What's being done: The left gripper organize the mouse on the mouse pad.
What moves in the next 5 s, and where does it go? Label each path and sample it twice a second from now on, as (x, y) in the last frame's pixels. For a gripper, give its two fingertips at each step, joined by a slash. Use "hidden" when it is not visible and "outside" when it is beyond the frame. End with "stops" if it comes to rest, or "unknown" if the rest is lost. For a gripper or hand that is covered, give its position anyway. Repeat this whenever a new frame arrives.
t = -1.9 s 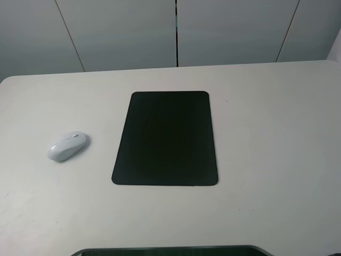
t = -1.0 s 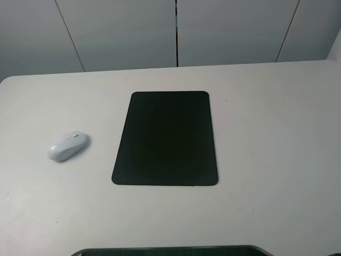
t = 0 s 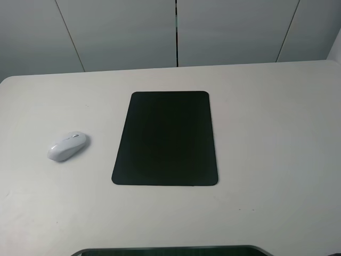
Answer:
left gripper: outside outside outside outside outside outside (12, 117)/(33, 138) (35, 128)/(53, 148) (43, 126)/(61, 145) (51, 134)/(69, 154) (56, 136)/(74, 155)

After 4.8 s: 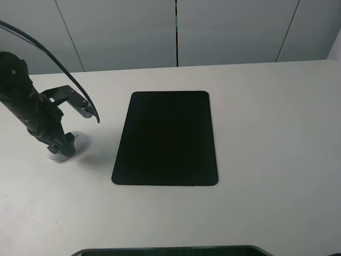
white computer mouse: (67, 146) (67, 146) (67, 146) (67, 146) (68, 145) (67, 143) (69, 139) (91, 121) (114, 103) (139, 106) (159, 111)
left gripper: (55, 135)/(72, 155) (58, 136)/(77, 156) (60, 138)/(79, 157) (63, 141)/(79, 157) (63, 140)/(78, 153) (58, 141)/(79, 148) (57, 139)/(84, 141) (79, 122)/(105, 123) (102, 106)/(128, 104) (127, 109)/(152, 107) (147, 114)/(173, 112)

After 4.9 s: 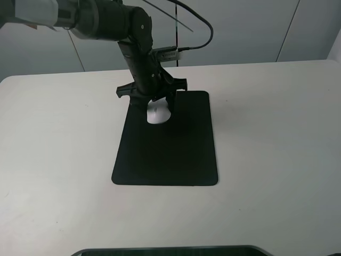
white computer mouse: (159, 110) (163, 116) (167, 122) stops
left gripper: (147, 113)/(172, 111) (151, 119)/(176, 115) (155, 124)/(180, 119) (154, 125)/(179, 120) (155, 126)/(181, 122) (154, 123)/(183, 121) (151, 115)/(185, 115) (146, 83)/(182, 85) (142, 49)/(178, 53) (109, 36)/(147, 44) (57, 35)/(96, 50)

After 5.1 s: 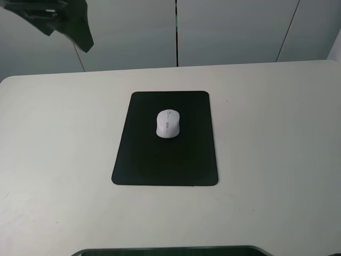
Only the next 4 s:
left gripper: (49, 35)/(88, 51) (2, 75)/(22, 90) outside outside outside outside outside outside outside

